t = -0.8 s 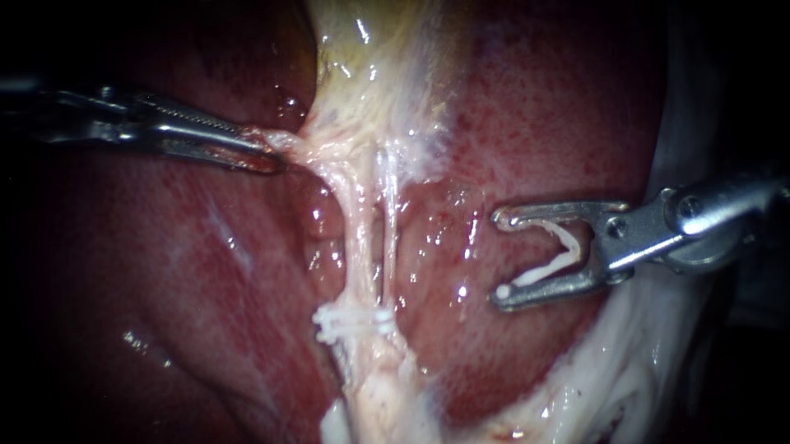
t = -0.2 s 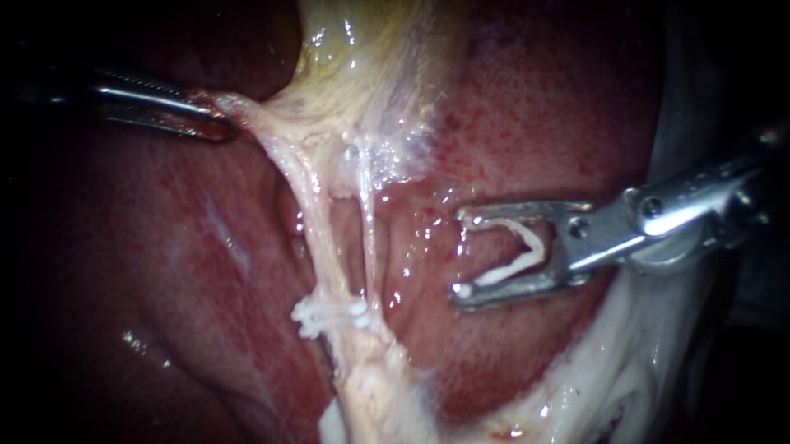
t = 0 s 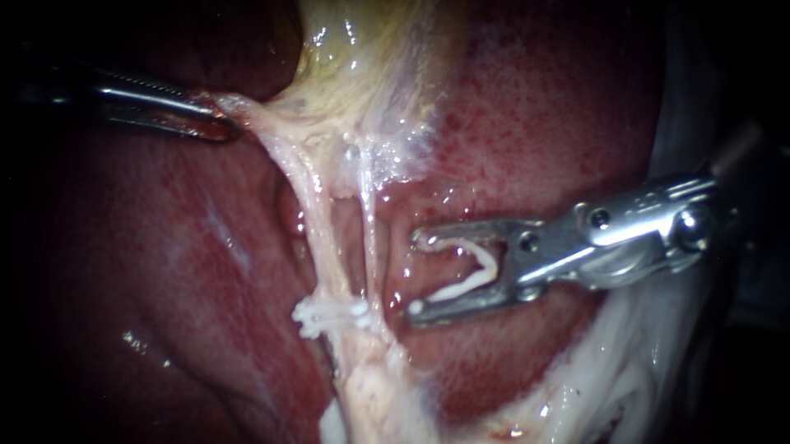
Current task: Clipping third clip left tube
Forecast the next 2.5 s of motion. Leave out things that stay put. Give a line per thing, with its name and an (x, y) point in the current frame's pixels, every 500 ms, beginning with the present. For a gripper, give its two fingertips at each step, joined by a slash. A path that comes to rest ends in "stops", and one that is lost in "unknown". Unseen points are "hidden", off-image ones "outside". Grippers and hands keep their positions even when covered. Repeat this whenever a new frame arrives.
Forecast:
white surgical clip: (458, 270) (380, 260) (355, 259) (336, 256) (316, 253) (296, 250)
right gripper: (416, 239)/(409, 314) (348, 234)/(333, 298) (320, 239)/(310, 292) (297, 242)/(289, 283) (274, 244)/(268, 273) (251, 247)/(247, 264)

